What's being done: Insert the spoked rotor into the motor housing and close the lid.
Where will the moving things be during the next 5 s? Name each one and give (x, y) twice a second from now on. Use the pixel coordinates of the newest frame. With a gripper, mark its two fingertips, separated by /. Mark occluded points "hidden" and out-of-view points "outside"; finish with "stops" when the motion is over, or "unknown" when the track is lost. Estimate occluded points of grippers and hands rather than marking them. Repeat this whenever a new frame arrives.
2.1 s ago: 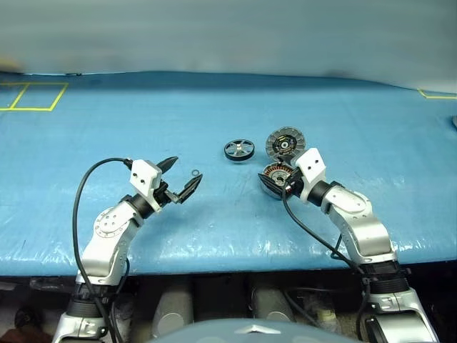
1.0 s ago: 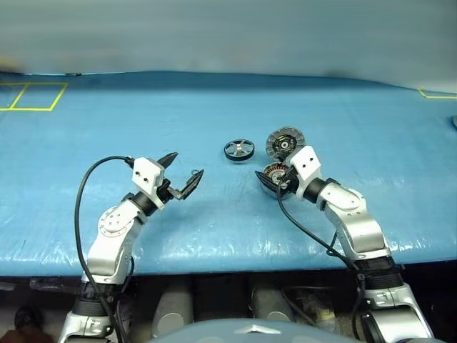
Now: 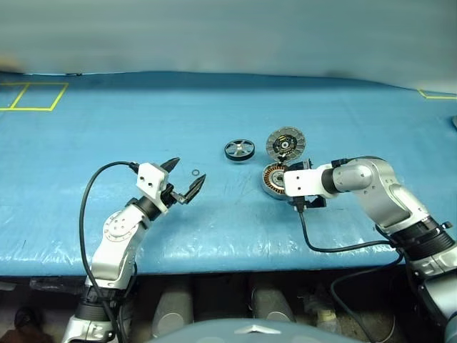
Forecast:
motor housing with hinged lid: (282, 164) (281, 164) (267, 169) (246, 176) (241, 179) stops
left gripper: (180, 158)/(206, 174) (179, 159)/(205, 175) (173, 159)/(199, 174) (165, 159)/(192, 173) (164, 162)/(190, 176) (163, 166)/(190, 179) (164, 168)/(185, 177) (186, 167)/(202, 177) (192, 172)/(197, 175) (187, 175)/(192, 177) (187, 166)/(202, 173)
right gripper: (281, 193)/(281, 170) (280, 195)/(278, 177) (266, 199)/(264, 184) (247, 205)/(243, 192) (236, 211)/(233, 191) (223, 215)/(224, 180) (228, 197)/(239, 165) (229, 192)/(242, 161) (229, 192)/(242, 160) (228, 194)/(241, 163) (228, 196)/(241, 166)

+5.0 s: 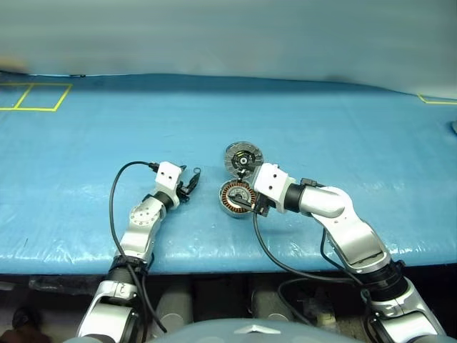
small ring washer: (196, 171) (193, 171) (189, 171) (199, 168) (226, 176) (242, 190) (243, 194) stops
left gripper: (186, 166)/(200, 172) (188, 167)/(202, 173) (186, 168)/(195, 171) (197, 165)/(204, 169) (225, 173)/(230, 179) (241, 185)/(245, 193) (242, 189)/(246, 197) (243, 190)/(247, 199) (243, 189)/(248, 202) (242, 188)/(245, 196) (242, 187)/(244, 190)
right gripper: (228, 197)/(241, 166) (230, 198)/(242, 168) (232, 200)/(245, 170) (248, 203)/(261, 175) (257, 210)/(273, 185) (254, 221)/(270, 197) (253, 223)/(269, 199) (254, 222)/(270, 197) (255, 219)/(271, 194) stops

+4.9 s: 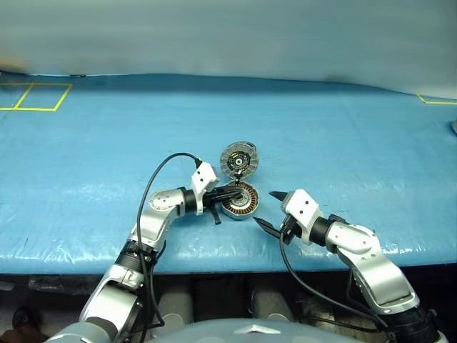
left gripper: (242, 188)/(243, 191) (243, 182)/(244, 185) (243, 176)/(244, 178) (235, 184)/(236, 187) (241, 190)/(243, 193) (242, 192)/(244, 195) (241, 193)/(243, 197) (241, 193)/(243, 197) (241, 187)/(243, 190) (241, 186)/(243, 189) (240, 192)/(242, 195)

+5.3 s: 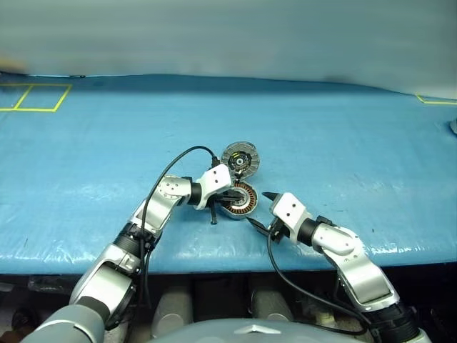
left gripper: (240, 196)/(242, 199) (238, 195)/(240, 197) (237, 184)/(237, 187) (213, 177)/(214, 180) (205, 147)/(209, 155) (216, 132)/(221, 144) (228, 138)/(232, 148) (224, 139)/(227, 149) (207, 142)/(214, 151) (203, 164)/(212, 175) (211, 187)/(221, 199)
right gripper: (246, 218)/(261, 193) (246, 217)/(261, 193) (245, 218)/(259, 193) (245, 219)/(260, 195) (250, 221)/(266, 198) (255, 225)/(274, 203) (259, 231)/(281, 211) (265, 230)/(288, 210) (276, 188)/(298, 167) (264, 156)/(279, 135) (248, 142)/(262, 123)

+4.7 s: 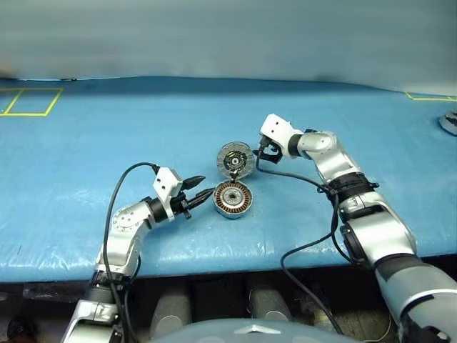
spoked rotor: hidden hidden (232, 151) (233, 150) (233, 150) (234, 151) (253, 139) (286, 136) (266, 174) (248, 186) (246, 187)
left gripper: (206, 177)/(215, 189) (215, 194)/(226, 206) (215, 201)/(225, 213) (212, 209)/(223, 220) (211, 209)/(222, 220) (210, 209)/(221, 219) (207, 205)/(219, 215) (199, 189)/(209, 199) (199, 190)/(208, 202) (205, 187)/(214, 199) (207, 191)/(216, 204)
right gripper: (253, 152)/(264, 133) (246, 136)/(261, 116) (241, 153)/(249, 135) (239, 156)/(243, 141) (237, 156)/(239, 145) (236, 156)/(237, 149) (252, 145)/(255, 138) (287, 144)/(290, 137) (268, 182)/(272, 174) (253, 194)/(256, 184) (251, 195)/(253, 186)

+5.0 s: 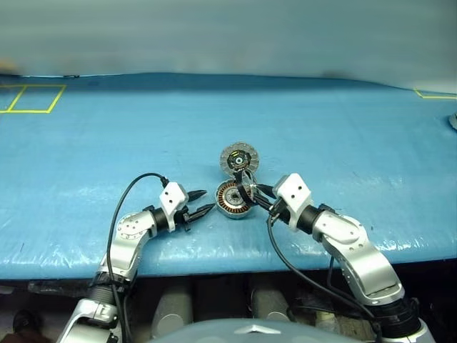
motor housing with hinged lid: (237, 181) (237, 181) (237, 181) (237, 181) (237, 181) (237, 181) (237, 181) (236, 186) (233, 198) stops
spoked rotor: (246, 187) (246, 182) (242, 186) (238, 191) (235, 196) (235, 196) (235, 196) (235, 196) hidden hidden hidden
left gripper: (207, 191)/(216, 204) (208, 192)/(217, 204) (208, 192)/(217, 204) (208, 192)/(216, 204) (207, 192)/(216, 204) (202, 193)/(211, 205) (202, 191)/(212, 203) (197, 188)/(208, 198) (191, 188)/(202, 197) (197, 166)/(208, 176) (225, 166)/(239, 191)
right gripper: (251, 195)/(253, 186) (251, 190)/(254, 179) (247, 193)/(253, 180) (242, 198)/(252, 183) (239, 202)/(251, 184) (251, 180)/(256, 175) (264, 146)/(268, 141) (233, 156)/(237, 154) (226, 192)/(228, 189) (228, 189)/(229, 186) (256, 184)/(258, 182)

